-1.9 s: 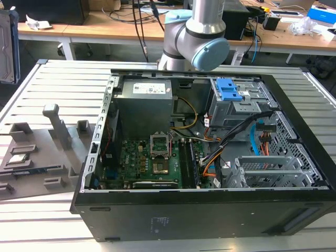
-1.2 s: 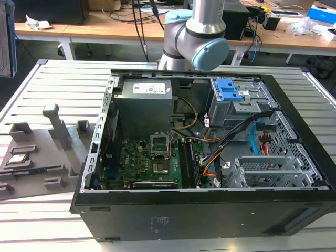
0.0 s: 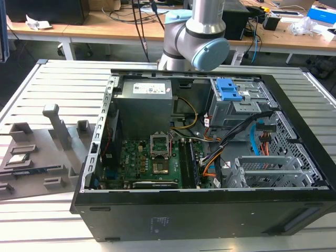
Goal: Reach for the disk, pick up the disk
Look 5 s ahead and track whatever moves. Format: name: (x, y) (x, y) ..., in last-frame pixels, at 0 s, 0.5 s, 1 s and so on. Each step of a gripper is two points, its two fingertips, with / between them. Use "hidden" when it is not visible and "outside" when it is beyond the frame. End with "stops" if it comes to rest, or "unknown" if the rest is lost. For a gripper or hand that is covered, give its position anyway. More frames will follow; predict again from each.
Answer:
hard disk in blue caddy: (1, 27) (0, 24) (0, 21) (0, 20) (1, 18) (5, 16) (13, 15) (23, 14) (34, 13) (47, 13) (60, 13)

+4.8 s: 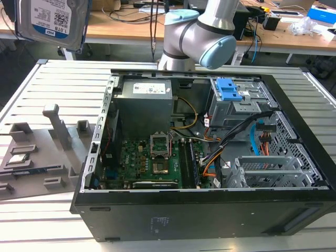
hard disk in blue caddy: (54, 13) (68, 13) (79, 13) (92, 13) (107, 13) (119, 13) (133, 13) (148, 13) (163, 13) (178, 13) (192, 14)

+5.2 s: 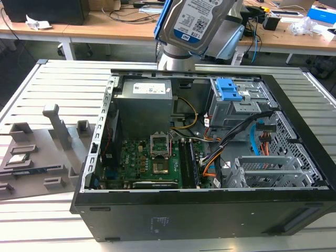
hard disk in blue caddy: (197, 14) (207, 14) (218, 14) (230, 14) (238, 15) (250, 15) (261, 15) (263, 15) (264, 15) (265, 16) (267, 18)

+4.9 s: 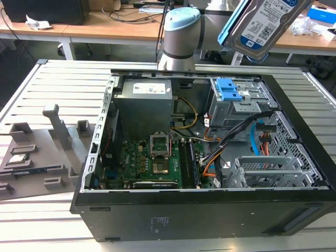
hard disk in blue caddy: (267, 17) (268, 19) (270, 21) (271, 23) (274, 27) (279, 33) (283, 38) (287, 42) (291, 47) (295, 52) (298, 57)
black robot gripper: outside outside outside outside outside (297, 7)/(290, 4) (303, 12)/(296, 8) (308, 16)/(301, 11) (314, 20)/(306, 15) (319, 25)/(311, 19) (324, 29)/(316, 23)

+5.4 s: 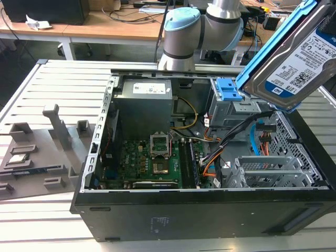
hard disk in blue caddy: (301, 60) (305, 66) (308, 70) (311, 74) (314, 79) (316, 85) (319, 90) (320, 97) (322, 103) (323, 110) (325, 119)
black robot gripper: (328, 33)/(319, 26) (332, 37)/(323, 30) (334, 39)/(326, 33) outside outside outside outside outside outside outside outside

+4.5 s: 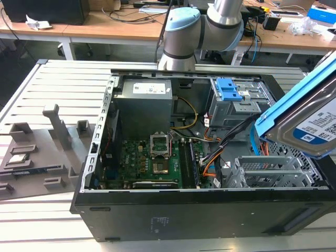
hard disk in blue caddy: (323, 110) (325, 119) (325, 128) (323, 135) (320, 142) (316, 148) (313, 153) (312, 155) (315, 153) (311, 145) (306, 136)

